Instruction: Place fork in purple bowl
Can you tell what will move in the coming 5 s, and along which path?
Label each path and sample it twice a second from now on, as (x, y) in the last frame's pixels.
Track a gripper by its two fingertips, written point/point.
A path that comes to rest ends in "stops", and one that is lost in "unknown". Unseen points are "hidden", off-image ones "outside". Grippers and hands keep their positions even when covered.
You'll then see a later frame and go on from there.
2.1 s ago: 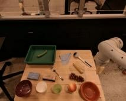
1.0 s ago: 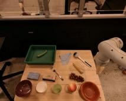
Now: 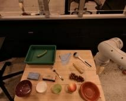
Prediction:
robot's right gripper: (98, 74)/(94, 60) (90, 75)/(88, 61) (84, 75)/(82, 60) (78, 73)/(77, 59) (74, 72)/(74, 59) (74, 72)/(74, 59) (71, 73)/(70, 59) (63, 72)/(64, 59) (61, 72)/(63, 60) (57, 73)/(60, 61) (56, 73)/(60, 61)

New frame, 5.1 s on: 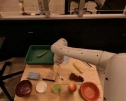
robot's right gripper: (55, 73)/(60, 62) (54, 72)/(61, 63) (54, 73)/(61, 64) (51, 73)/(60, 64) (48, 72)/(58, 65) (47, 72)/(57, 66) (46, 70)/(56, 64) (45, 70)/(55, 65) (44, 70)/(54, 65) (45, 71)/(55, 66) (45, 72)/(55, 67)

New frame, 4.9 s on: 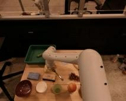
metal fork: (57, 74) (57, 74) (57, 74) (56, 74) (55, 75) (54, 74) (53, 72) (52, 69) (48, 62) (48, 61) (45, 64)
robot's right gripper: (45, 72)/(56, 67) (45, 72)/(55, 67) (48, 71)/(53, 68) (50, 69)/(51, 69) (50, 69)/(51, 68) (51, 66)/(51, 66) (51, 63)/(52, 63) (51, 60)/(51, 60) (51, 58)/(52, 58) (51, 55)/(52, 55) (49, 57)/(49, 56)

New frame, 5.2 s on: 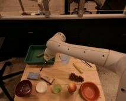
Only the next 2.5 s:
metal fork: (44, 65) (42, 67) (40, 70) (36, 73) (27, 79) (21, 82)
robot's right gripper: (47, 59)/(47, 58) (42, 63)/(42, 63) (40, 64)/(41, 64) (40, 65)/(40, 64) (26, 68)/(27, 67) (21, 74)/(21, 73)

